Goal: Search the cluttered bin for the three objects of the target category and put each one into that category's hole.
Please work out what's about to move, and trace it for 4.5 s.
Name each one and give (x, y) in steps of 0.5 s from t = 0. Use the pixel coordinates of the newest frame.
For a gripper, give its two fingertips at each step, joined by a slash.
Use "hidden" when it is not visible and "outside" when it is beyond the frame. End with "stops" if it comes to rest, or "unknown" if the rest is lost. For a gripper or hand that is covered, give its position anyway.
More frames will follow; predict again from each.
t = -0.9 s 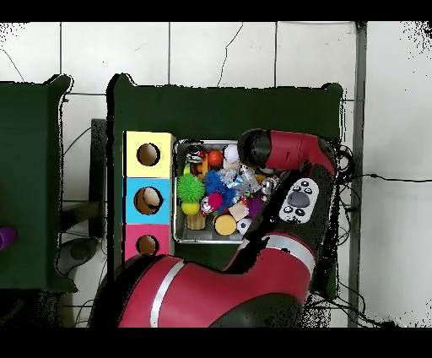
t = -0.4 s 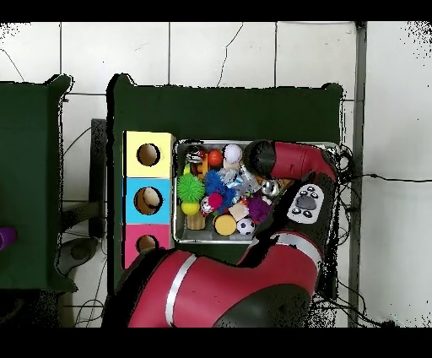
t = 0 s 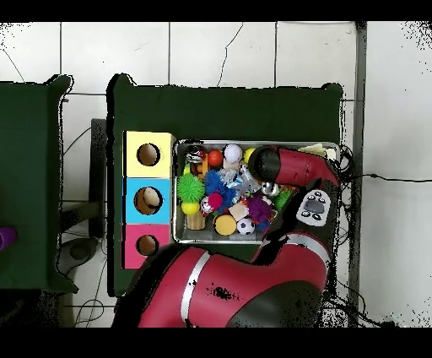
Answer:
gripper: (285, 153)/(296, 157) (290, 153)/(290, 153) (291, 153)/(291, 153) (295, 158)/(295, 158) (313, 148)/(313, 148) (321, 136)/(321, 136) (302, 133)/(302, 133) (292, 129)/(292, 129) (302, 126)/(302, 126) (307, 133)/(307, 133)

